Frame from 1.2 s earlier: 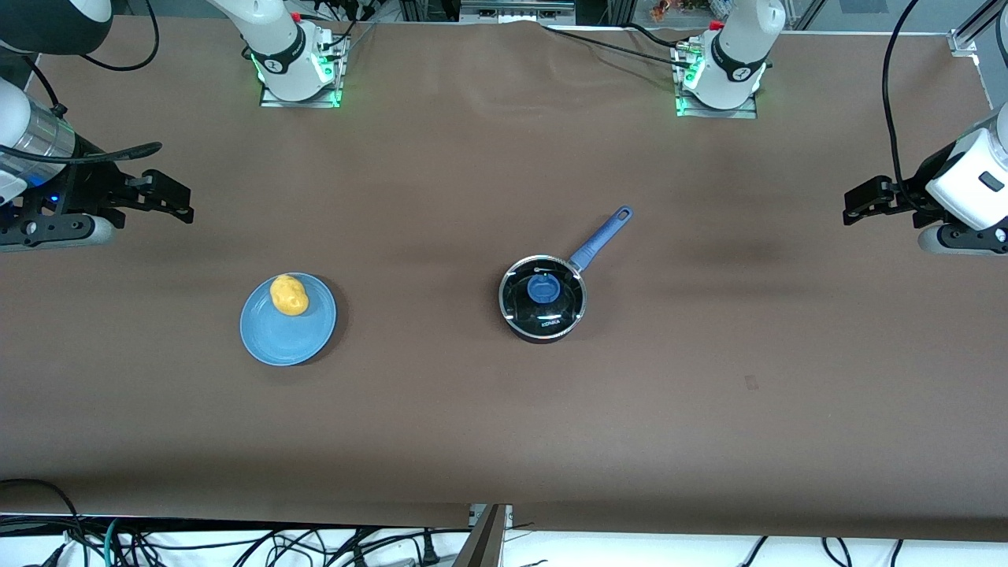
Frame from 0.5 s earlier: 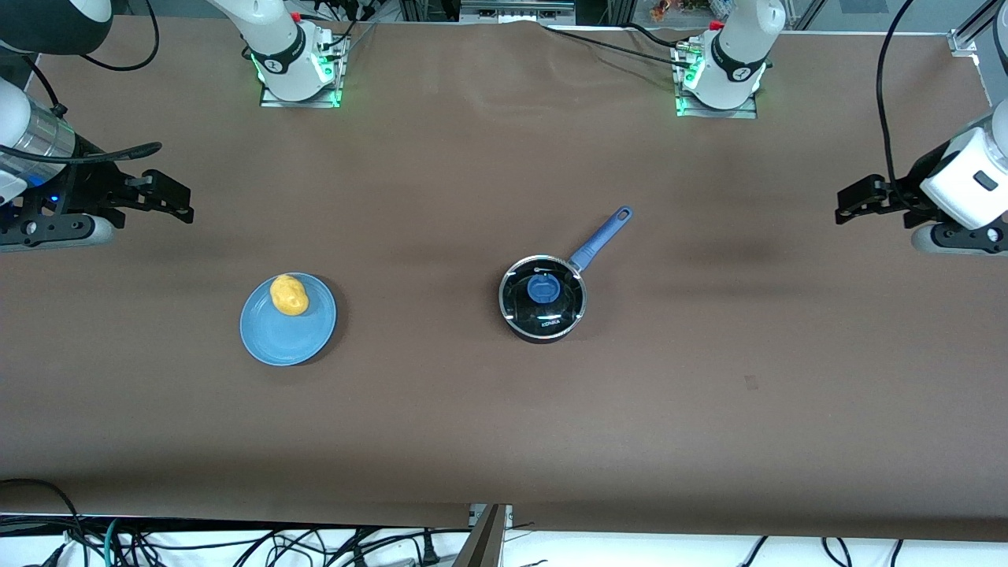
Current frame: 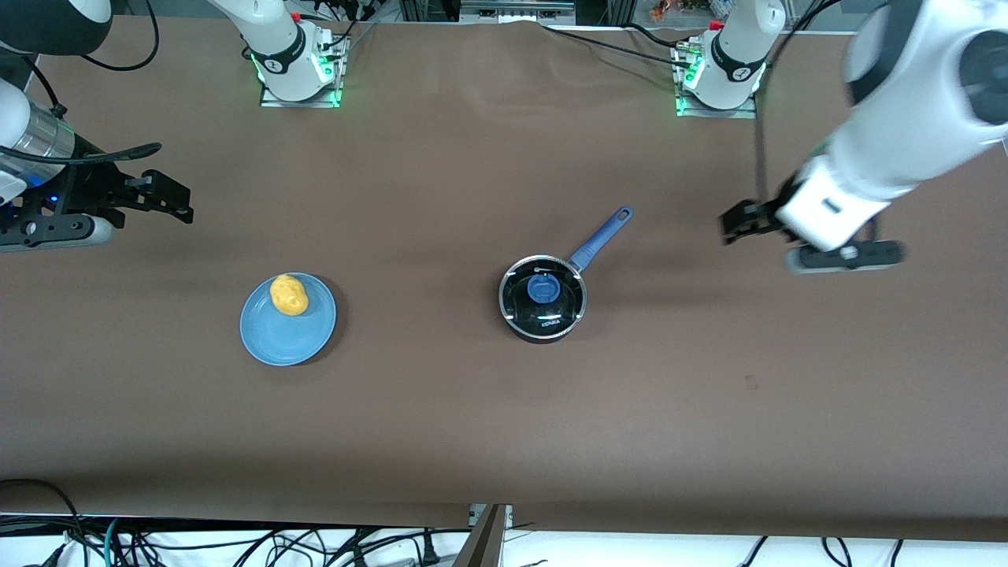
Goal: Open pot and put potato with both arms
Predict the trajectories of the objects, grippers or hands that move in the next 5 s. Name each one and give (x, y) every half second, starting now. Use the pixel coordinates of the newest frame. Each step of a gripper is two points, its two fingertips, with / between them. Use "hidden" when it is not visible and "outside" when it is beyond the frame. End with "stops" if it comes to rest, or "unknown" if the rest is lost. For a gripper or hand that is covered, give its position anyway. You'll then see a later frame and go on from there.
yellow potato: (288, 294) (288, 294) (288, 294) (288, 294) (288, 294) (291, 296) (298, 296) (306, 296) (315, 296) (414, 271) (506, 262)
glass lid with blue knob: (542, 296) (542, 296) (542, 296) (542, 296) (542, 296) (542, 296) (558, 304) (582, 315) (606, 326) (714, 336) (777, 332)
robot's left gripper: (725, 239)/(783, 236) (608, 273)/(658, 265) (548, 283)/(593, 272) (514, 280)/(559, 272) (513, 288)/(557, 281) (513, 290)/(558, 285) (519, 293)/(556, 290) (529, 296)/(552, 294) (575, 315)/(600, 315) (710, 333)/(735, 338) (773, 324)/(797, 329)
robot's right gripper: (126, 222)/(188, 218) (139, 230)/(199, 225) (185, 264)/(239, 260) (233, 307)/(279, 294) (265, 315)/(305, 301) (271, 308)/(310, 293) (272, 309)/(299, 298) (256, 319)/(286, 309) (289, 309)/(321, 304) (397, 273)/(429, 276) (507, 256)/(536, 264)

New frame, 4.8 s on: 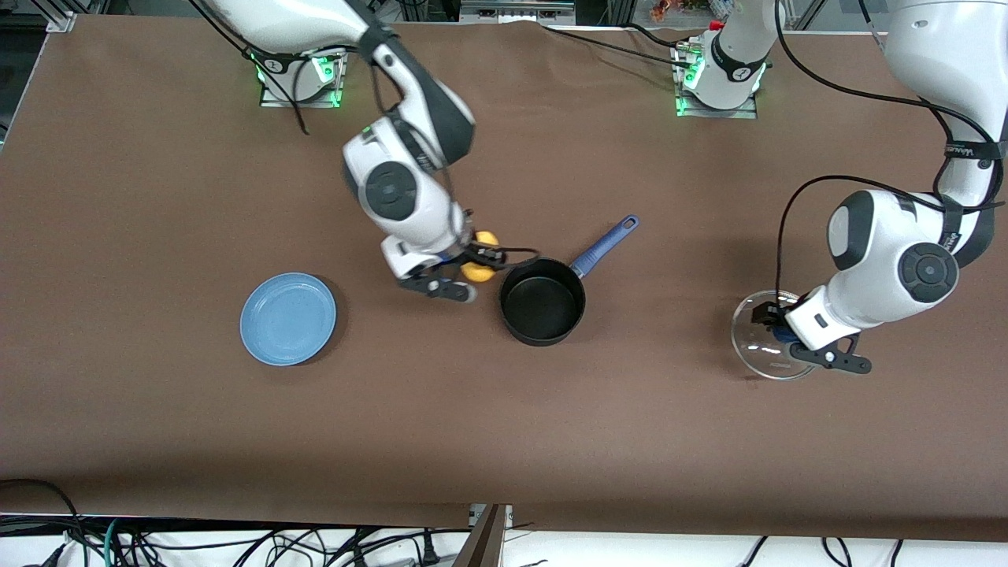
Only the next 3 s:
yellow potato: (480, 257) (534, 269) (537, 290) (526, 307) (528, 293) (529, 308) (526, 308)
robot's left gripper: (765, 327)/(790, 333) (764, 319)/(787, 324) (759, 318)/(799, 324) (800, 302)/(846, 307) (860, 240)/(916, 244) (858, 215)/(918, 215) (850, 218)/(910, 219)
robot's right gripper: (465, 260)/(496, 266) (522, 270)/(551, 278) (528, 288)/(556, 296) (516, 287)/(556, 300) (417, 303)/(460, 321) (260, 254)/(314, 263) (155, 196)/(212, 201)

